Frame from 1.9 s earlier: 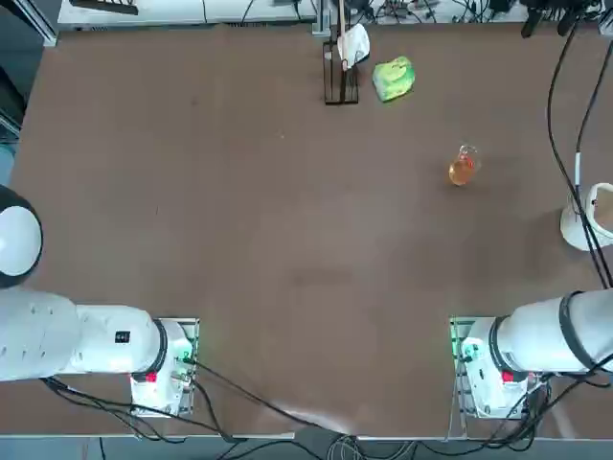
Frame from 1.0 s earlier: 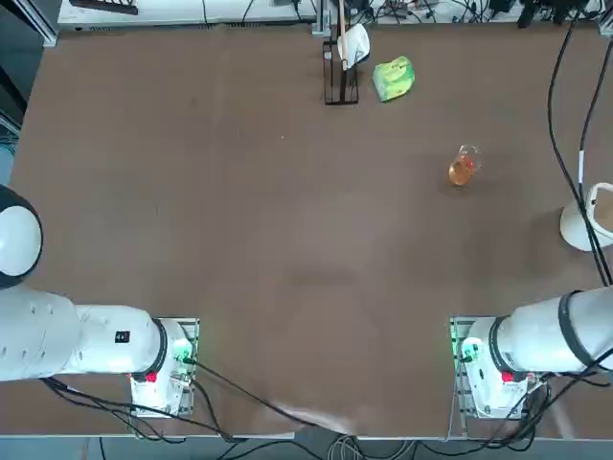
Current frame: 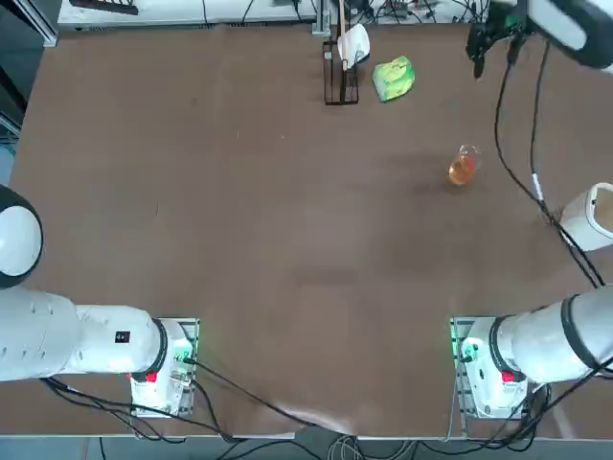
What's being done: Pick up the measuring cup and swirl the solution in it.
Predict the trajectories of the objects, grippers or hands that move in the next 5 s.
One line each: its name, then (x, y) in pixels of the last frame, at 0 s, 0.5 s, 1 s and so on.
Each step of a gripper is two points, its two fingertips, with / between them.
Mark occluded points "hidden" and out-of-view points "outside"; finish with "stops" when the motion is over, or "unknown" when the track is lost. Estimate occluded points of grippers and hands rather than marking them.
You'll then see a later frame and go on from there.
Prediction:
right gripper: (477, 78)/(511, 64) (454, 117)/(483, 103) (451, 136)/(478, 125) (447, 155)/(473, 147) (449, 157)/(474, 149) (451, 158)/(475, 152) (458, 157)/(469, 154) (462, 156)/(466, 155) (462, 156)/(466, 155) (462, 155)/(466, 155) (464, 150)/(468, 150)

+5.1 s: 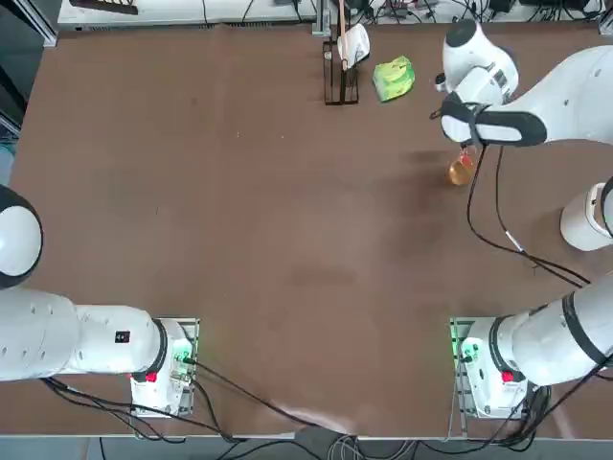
right gripper: (465, 149)/(468, 149) (467, 151)/(471, 151) (469, 154)/(473, 154) (469, 153)/(473, 153) (466, 148)/(470, 148) (465, 147)/(468, 147) (470, 148)/(474, 148) (469, 142)/(473, 142) (459, 142)/(463, 142) (459, 152)/(463, 152) (477, 150)/(481, 150)

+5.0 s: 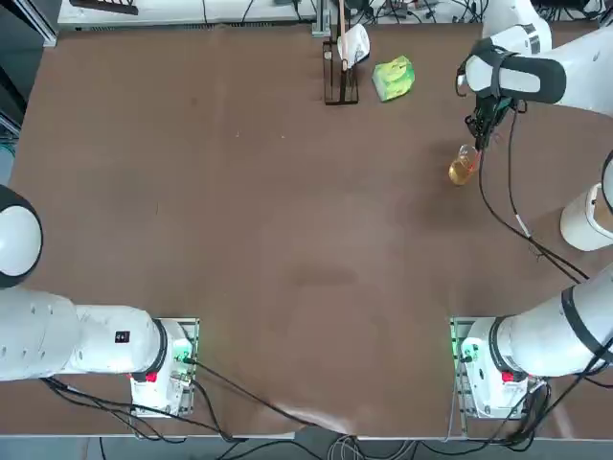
red stirring spoon: (475, 160) (465, 152) (459, 158) (464, 165) (474, 160) (469, 157) (467, 163) (470, 165) (473, 161) (465, 159) (460, 161)
right gripper: (477, 150)/(481, 150) (466, 142)/(469, 142) (461, 147)/(465, 147) (468, 154)/(471, 154) (478, 150)/(482, 150) (471, 146)/(475, 146) (469, 153)/(473, 153) (473, 155)/(477, 155) (476, 150)/(480, 150) (467, 147)/(471, 147) (459, 150)/(463, 150)

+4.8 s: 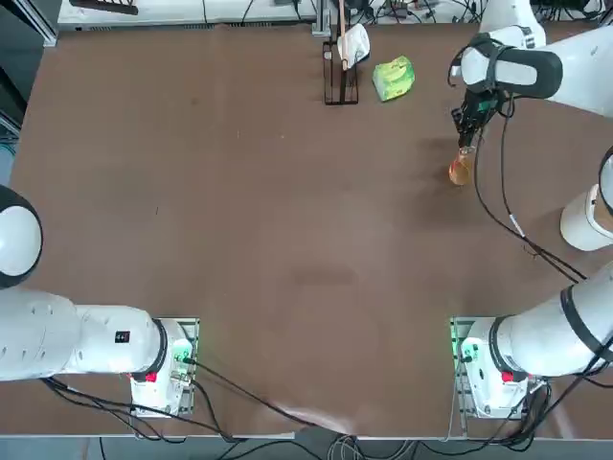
right gripper: (460, 148)/(464, 148) (459, 152)/(463, 152) (461, 151)/(465, 151) (460, 151)/(465, 150) (454, 150)/(471, 144) (450, 138)/(475, 129) (453, 120)/(482, 109) (474, 89)/(504, 81) (494, 58)/(526, 54) (509, 28)/(543, 27) (522, 13)/(557, 14)

